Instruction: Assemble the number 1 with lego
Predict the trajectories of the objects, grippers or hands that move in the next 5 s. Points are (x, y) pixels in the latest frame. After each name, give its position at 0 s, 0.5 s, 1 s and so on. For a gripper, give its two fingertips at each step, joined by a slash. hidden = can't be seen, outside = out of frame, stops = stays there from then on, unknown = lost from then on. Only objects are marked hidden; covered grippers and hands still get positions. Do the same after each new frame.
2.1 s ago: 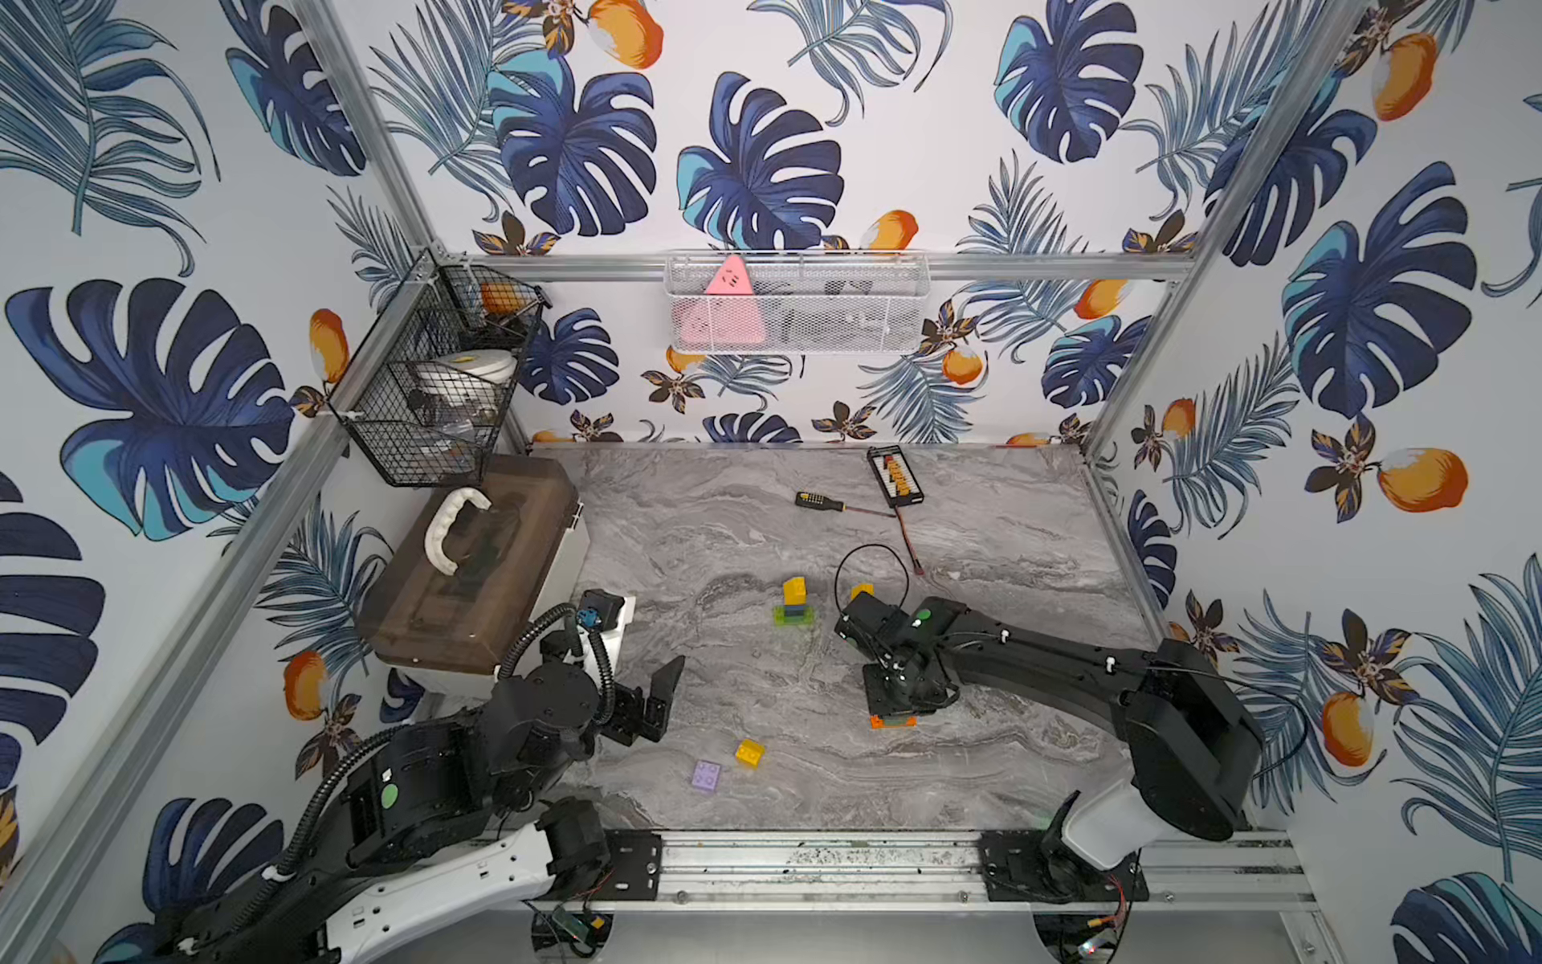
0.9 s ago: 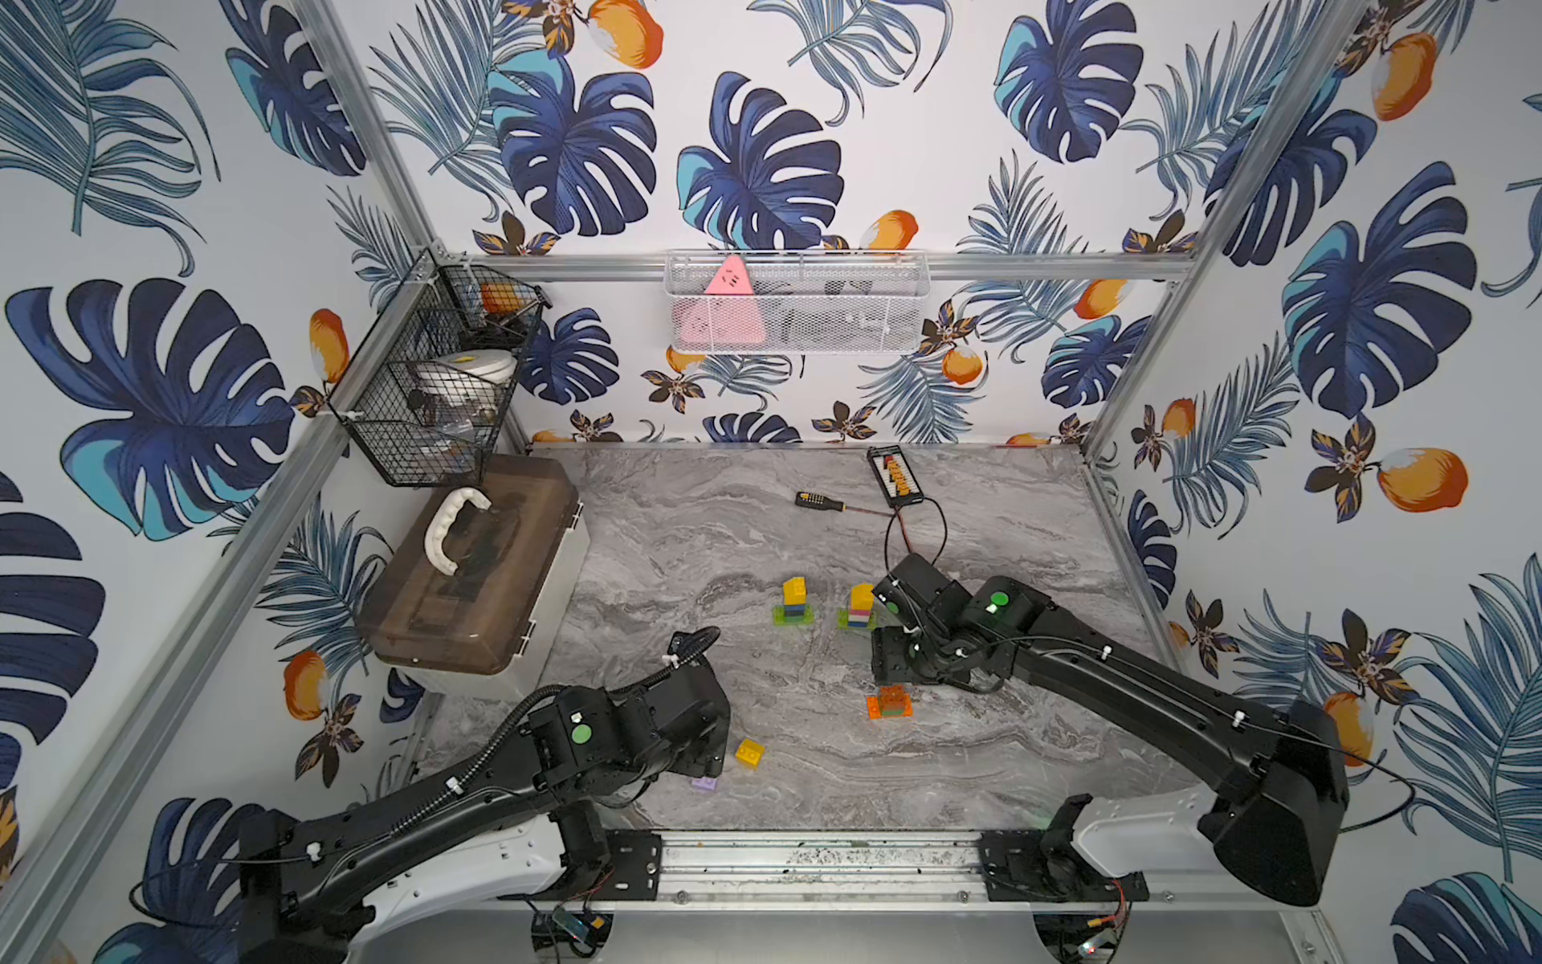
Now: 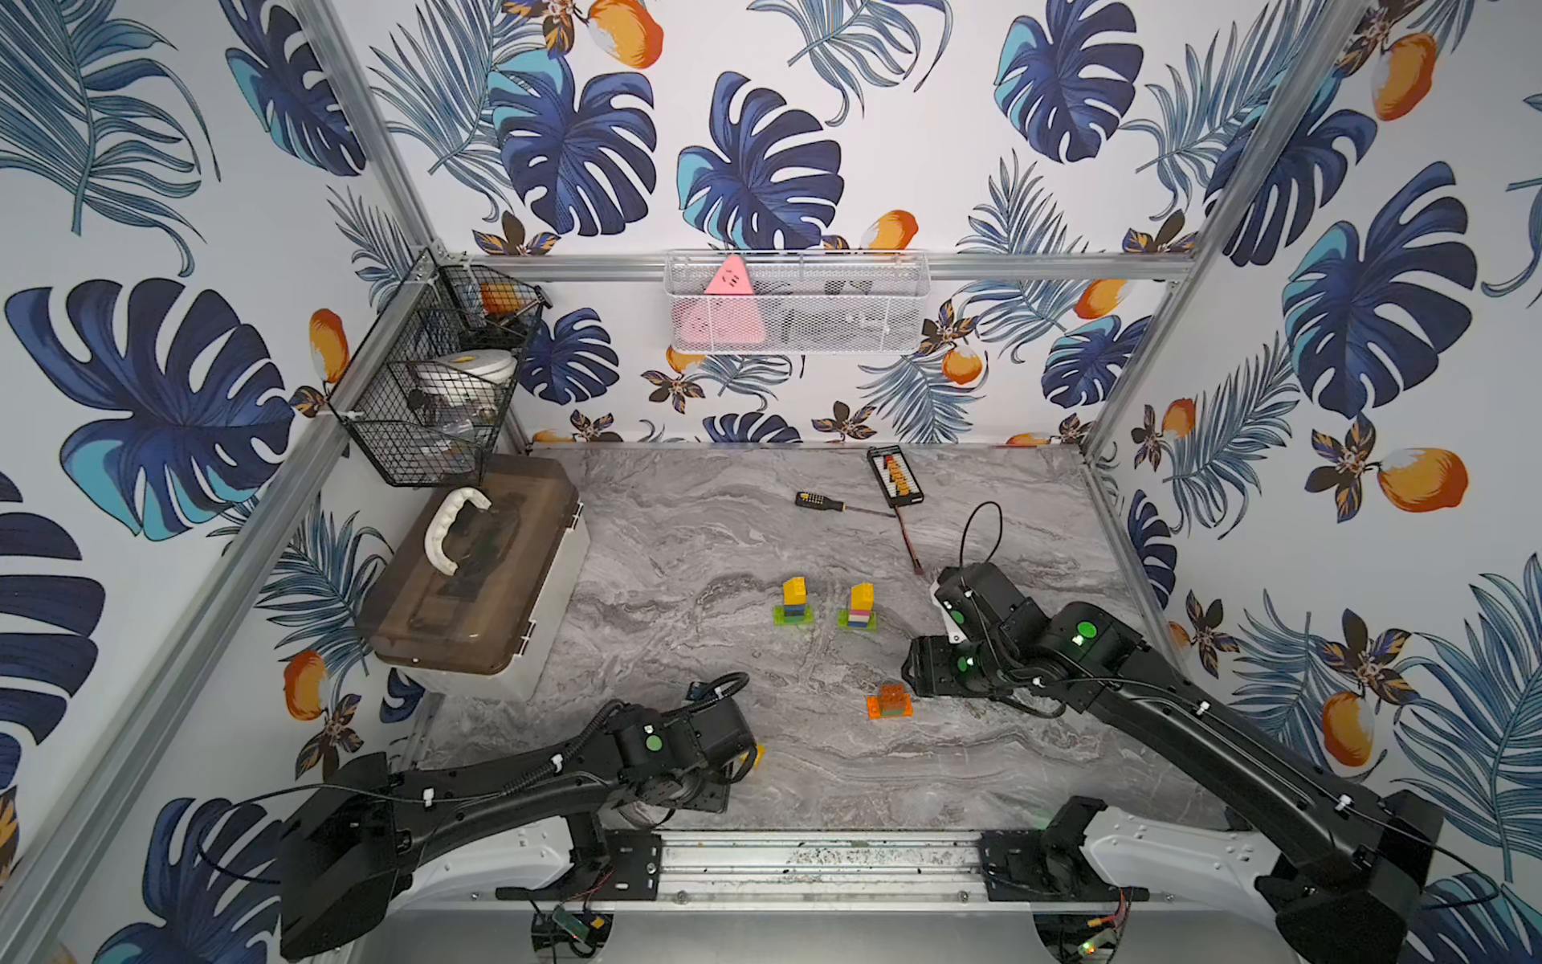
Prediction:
robot's left gripper: (681, 783)/(723, 788) (693, 779)/(725, 783) (699, 780)/(722, 783) (719, 739)/(743, 741) (847, 707)/(873, 707) (911, 687)/(936, 684) (882, 677)/(906, 676) (885, 692)/(909, 691) stops
robot's right gripper: (903, 672)/(947, 673) (908, 677)/(950, 678) (912, 682)/(953, 683) (931, 680)/(995, 699) (980, 649)/(1029, 697) stops

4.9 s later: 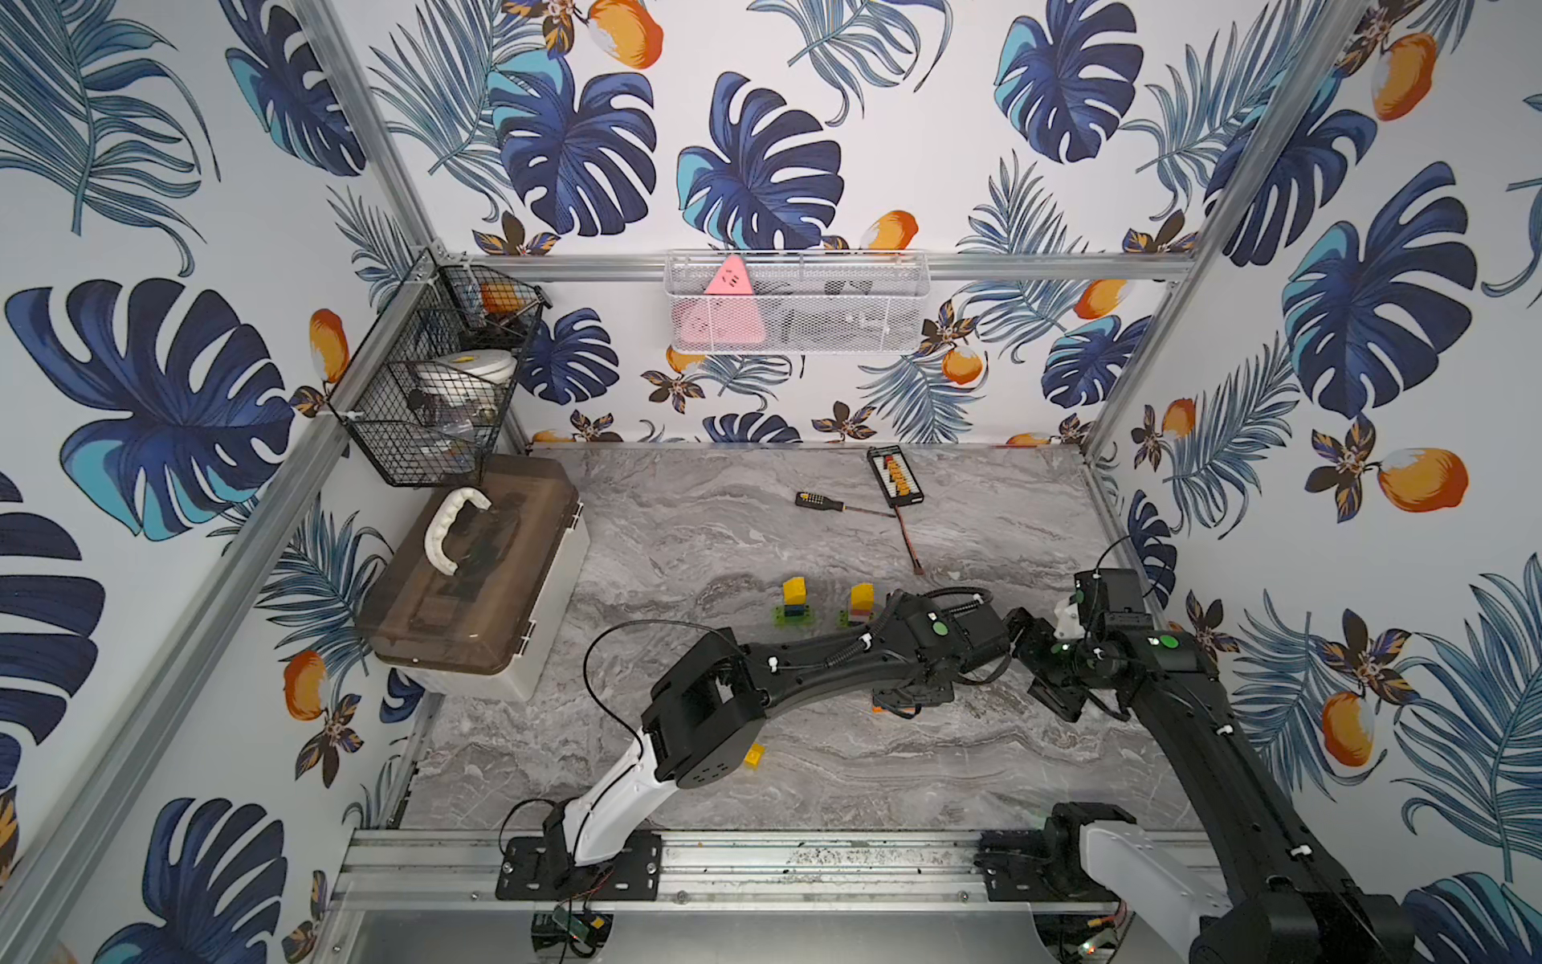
robot's left gripper: (889, 691)/(912, 689) (888, 689)/(911, 688) (885, 689)/(908, 690) (885, 682)/(911, 684) (866, 668)/(932, 673) (773, 650)/(846, 646) (631, 652)/(703, 661) (619, 650)/(690, 670) stops
robot's right gripper: (982, 641)/(1029, 689) (981, 641)/(1028, 688) (982, 639)/(1029, 686) (982, 638)/(1029, 685) (980, 637)/(1026, 683) (948, 642)/(992, 676) (771, 755)/(825, 764) (700, 769)/(755, 787) (670, 766)/(724, 784) (721, 717)/(776, 733) (735, 695)/(794, 700)

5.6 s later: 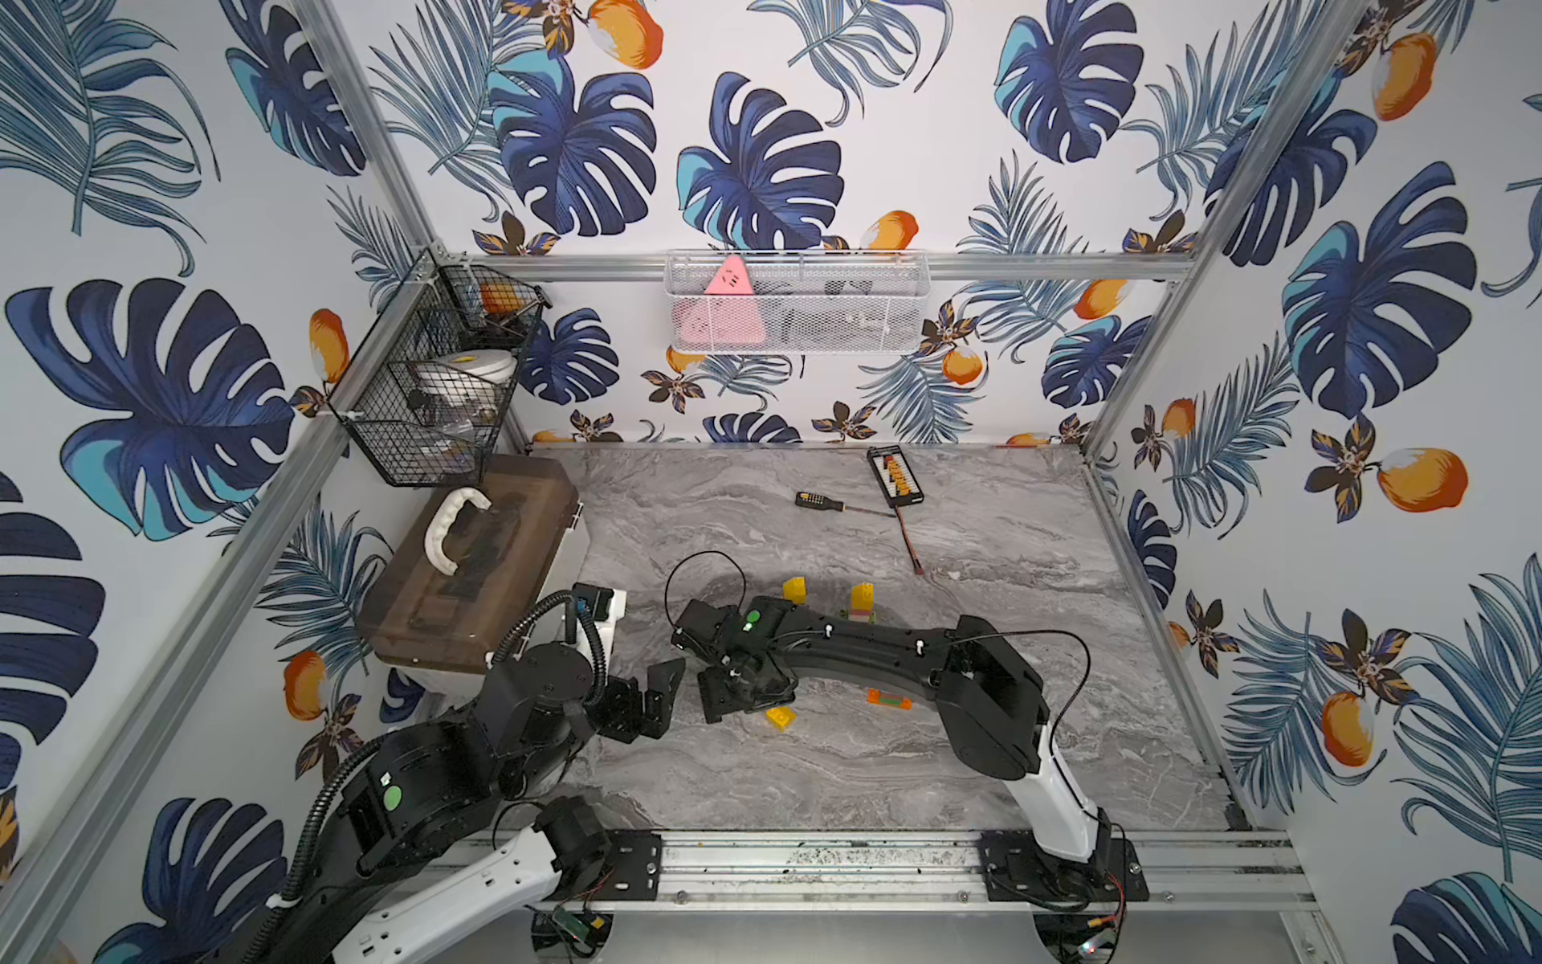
yellow sloped brick: (778, 716) (793, 726) (802, 733) (802, 733) (802, 733) (802, 733) hidden hidden hidden hidden (810, 733)
robot's right gripper: (715, 709)/(765, 697) (728, 735)/(777, 718) (770, 748)/(820, 730) (796, 730)/(849, 749) (785, 705)/(821, 736) (787, 717)/(821, 746) (787, 720)/(817, 745) (792, 732)/(810, 747) (780, 730)/(802, 734) (793, 738)/(824, 730) (792, 734)/(827, 726)

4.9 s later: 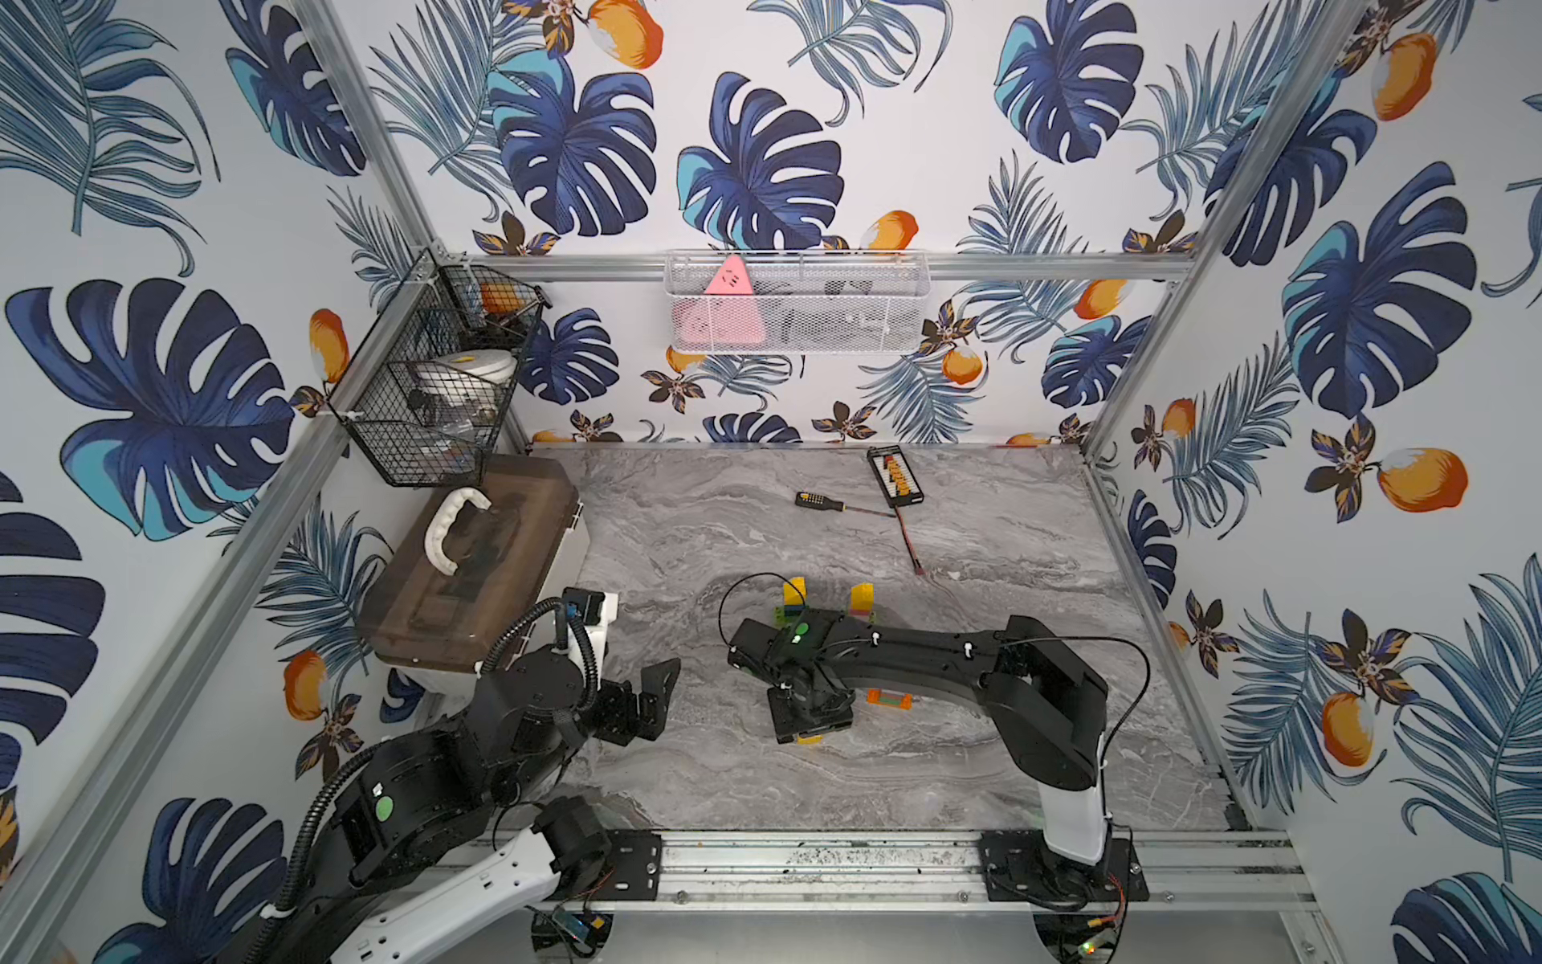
yellow sloped brick: (810, 733) (810, 733) hidden hidden hidden (911, 670) hidden hidden hidden hidden hidden
robot's left gripper: (609, 647)/(680, 664) (607, 647)/(678, 664) (608, 647)/(679, 664) (608, 647)/(679, 664) (644, 652)/(711, 676) stops
robot's right gripper: (790, 734)/(826, 725) (798, 734)/(827, 730) (800, 735)/(822, 732) (804, 719)/(827, 717) (911, 658)/(934, 664) (899, 667)/(922, 672) (889, 669)/(911, 673) stops

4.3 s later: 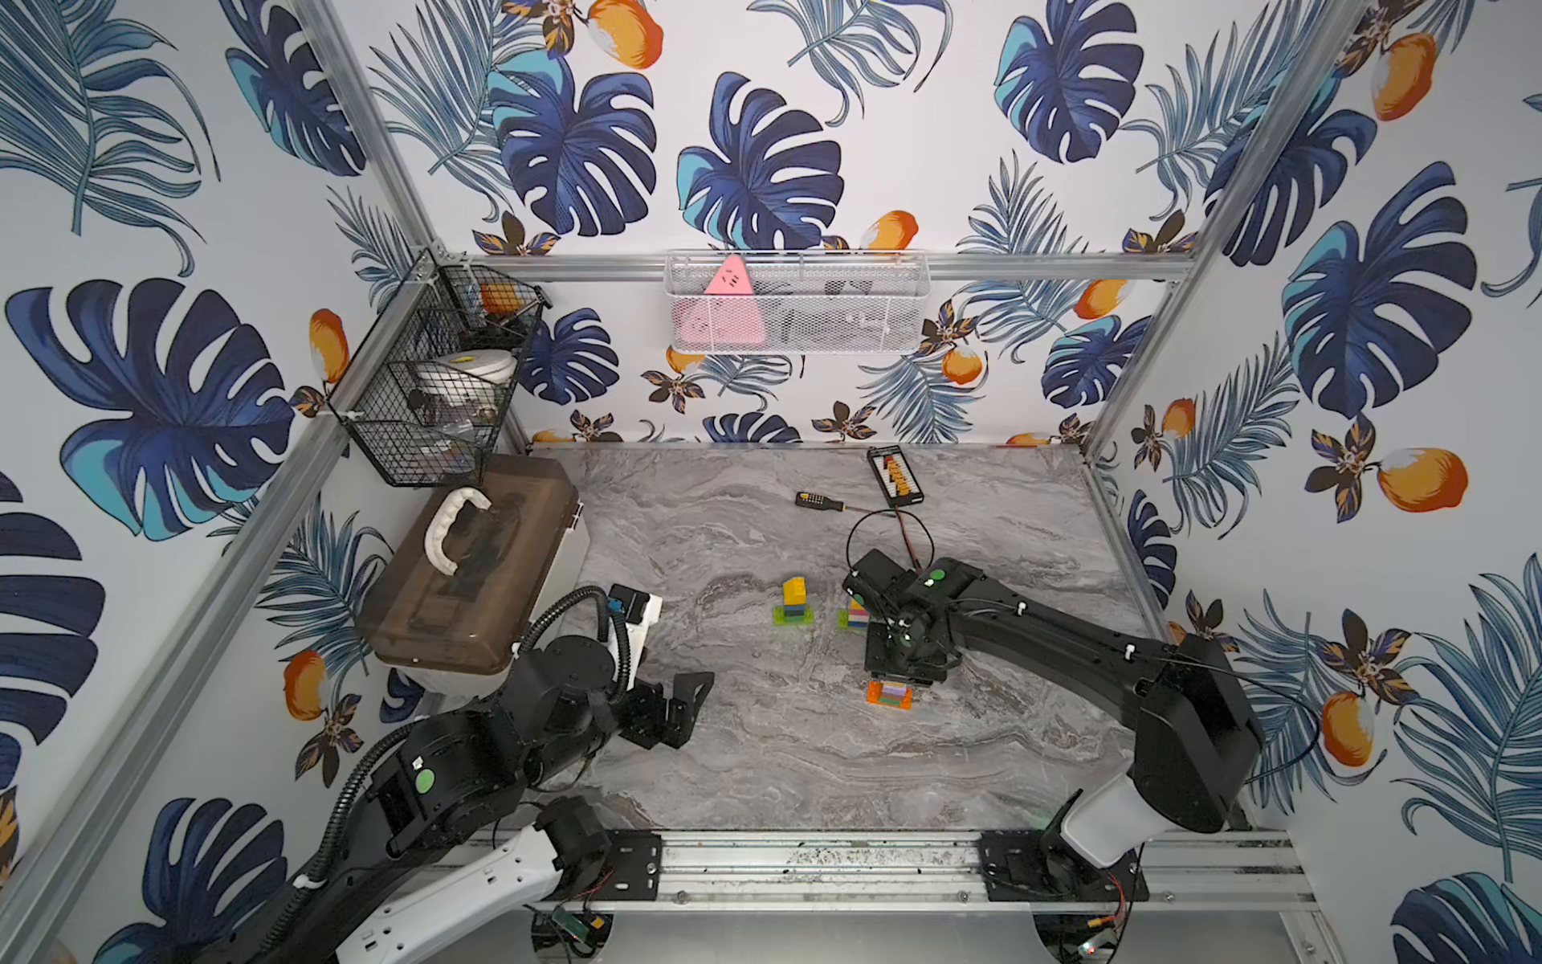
robot's right gripper: (882, 673)/(904, 677) (889, 676)/(911, 679) (885, 676)/(908, 680) (886, 678)/(909, 682) (878, 671)/(916, 676) (880, 687)/(938, 678) (876, 671)/(939, 667) (873, 690)/(929, 698) (871, 685)/(911, 689) stops

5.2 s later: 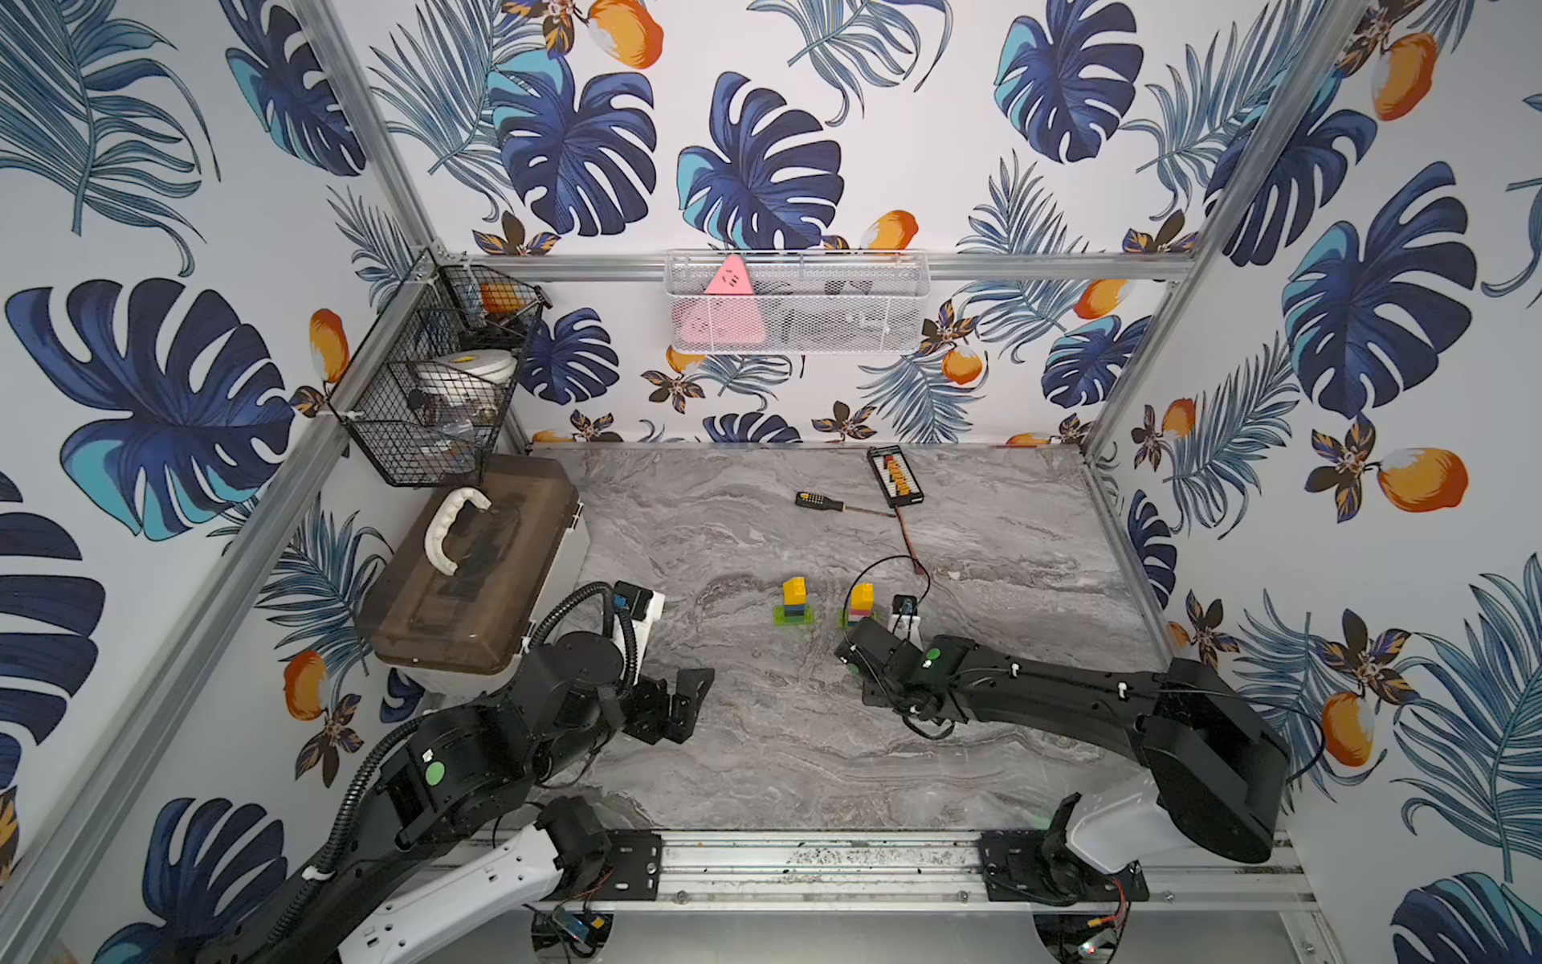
brick stack with orange base: hidden (911, 692) (928, 745) stops
striped brick tower with lime base: (860, 605) (860, 605) (860, 605) (860, 605) (860, 605) (860, 605) (860, 605) (860, 606) (860, 607) (863, 610) (865, 682)
robot's right gripper: (881, 676)/(903, 678) (902, 674)/(925, 676) (913, 725)/(935, 724) (904, 732)/(935, 731) (890, 647)/(943, 652) (858, 607)/(911, 615) (837, 596)/(883, 604) (838, 602)/(875, 607) (848, 613)/(877, 617) (853, 611)/(873, 613) (850, 683)/(873, 682)

